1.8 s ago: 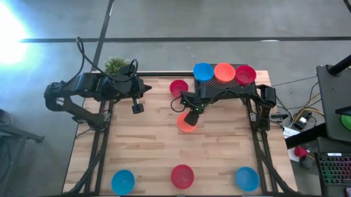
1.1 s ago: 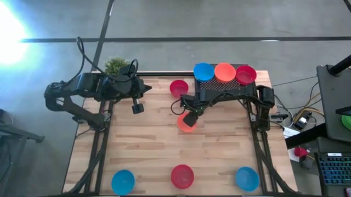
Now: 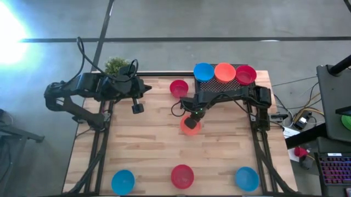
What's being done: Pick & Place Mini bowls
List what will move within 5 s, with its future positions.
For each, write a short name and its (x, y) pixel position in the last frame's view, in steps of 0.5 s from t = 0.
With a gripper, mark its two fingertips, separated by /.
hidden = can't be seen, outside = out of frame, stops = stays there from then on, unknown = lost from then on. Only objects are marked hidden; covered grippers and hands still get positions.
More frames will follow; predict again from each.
orange bowl: (190, 125) (196, 117) (209, 94) (218, 76) (222, 68) (225, 67) (226, 71) stops
robot's left gripper: (151, 87)/(151, 87) (151, 87)/(151, 87) (151, 87)/(151, 87) (151, 87)/(151, 87) (151, 87)/(151, 87) (151, 87)/(151, 87) (151, 87)/(151, 87) (151, 87)/(151, 87) (151, 87)/(151, 87) (140, 92)/(140, 92) (135, 111)/(135, 112)
robot's right gripper: (195, 120)/(195, 119) (199, 114)/(199, 114) (216, 89)/(216, 89) (230, 68)/(230, 68) (232, 62)/(232, 62) (231, 63)/(231, 63) (232, 67)/(232, 67) (231, 63)/(234, 62) (234, 53)/(236, 52) (240, 61)/(240, 61) (240, 64)/(240, 64)

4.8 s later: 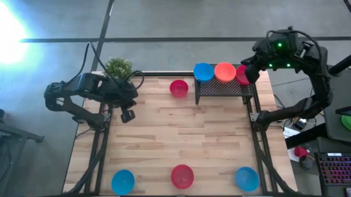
blue bowl: (123, 182) (123, 182) (123, 182) (123, 182) (123, 182) (123, 182) (123, 182) (123, 182) (124, 182) (124, 183) (142, 146)
robot's left gripper: (136, 103)/(136, 103) (130, 124)/(130, 126) (120, 144)/(122, 146) (127, 158)/(128, 160) (127, 164)/(126, 167) (126, 169)/(125, 172) (125, 170)/(124, 173) (126, 170)/(125, 173) (125, 172)/(125, 173) (126, 175)/(126, 175) (136, 141)/(136, 141)

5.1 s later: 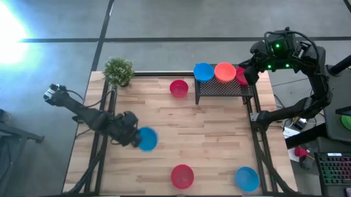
blue bowl: (146, 139) (166, 104) (174, 88) (183, 83) (188, 81) (188, 81) (189, 82) (191, 85) (192, 86) (193, 88) (197, 88)
robot's left gripper: (140, 132)/(140, 132) (156, 100)/(156, 100) (163, 84)/(163, 84) (172, 77)/(172, 77) (176, 77)/(176, 77) (177, 77)/(177, 77) (178, 78)/(178, 78) (182, 81)/(182, 81) (183, 82)/(183, 82) (183, 81)/(184, 82) (183, 81)/(186, 84)
robot's right gripper: (239, 66)/(239, 66) (233, 68)/(233, 68) (217, 81)/(217, 81) (207, 87)/(207, 87) (204, 84)/(205, 81) (196, 87)/(197, 82) (196, 81)/(197, 77) (196, 81)/(197, 77) (197, 79)/(197, 78) (197, 79)/(197, 79) (201, 76)/(201, 76)

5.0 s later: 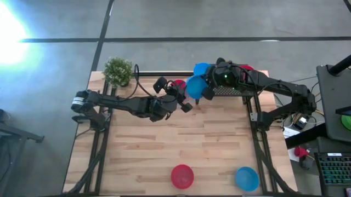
blue bowl: (197, 88) (206, 70) (205, 70) (204, 70) (204, 70) (204, 71) stops
robot's right gripper: (201, 76)/(201, 76) (212, 61)/(212, 61) (210, 58)/(210, 58) (207, 60)/(207, 60) (207, 62)/(207, 62) (207, 63)/(208, 61) (207, 60)/(208, 58) (207, 62)/(207, 62) (209, 58)/(209, 58) (207, 67)/(207, 67) (207, 75)/(207, 75)

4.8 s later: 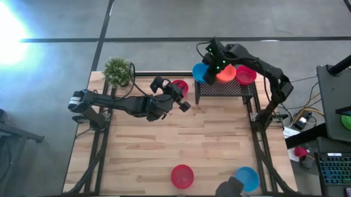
robot's left gripper: (181, 80)/(184, 83) (181, 80)/(184, 83) (181, 81)/(184, 83) (181, 81)/(184, 83) (181, 81)/(184, 83) (180, 81)/(183, 84) (178, 80)/(181, 83) (176, 79)/(179, 82) stops
robot's right gripper: (207, 74)/(207, 74) (209, 75)/(209, 75) (211, 74)/(211, 74) (209, 73)/(209, 73) (212, 74)/(212, 74) (215, 70)/(215, 70) (227, 85)/(227, 85) (242, 125)/(242, 125) (256, 145)/(256, 145) (253, 148)/(253, 148) (249, 161)/(248, 157)

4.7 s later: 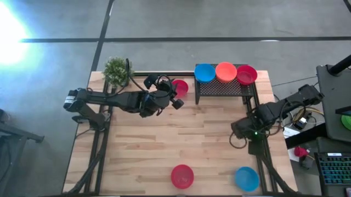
blue bowl: (247, 179) (247, 179) (247, 179) (247, 179) (247, 179) (247, 178) (246, 176) (246, 175) (242, 181) (227, 146) (218, 105)
robot's right gripper: (255, 152)/(255, 151) (244, 166)/(243, 162) (245, 167)/(244, 162) (245, 169)/(244, 164) (247, 170)/(245, 166) (243, 170)/(241, 165) (242, 169)/(240, 165) (241, 168)/(241, 167) (238, 174)/(238, 174) (226, 143)/(226, 143) (221, 100)/(221, 100)

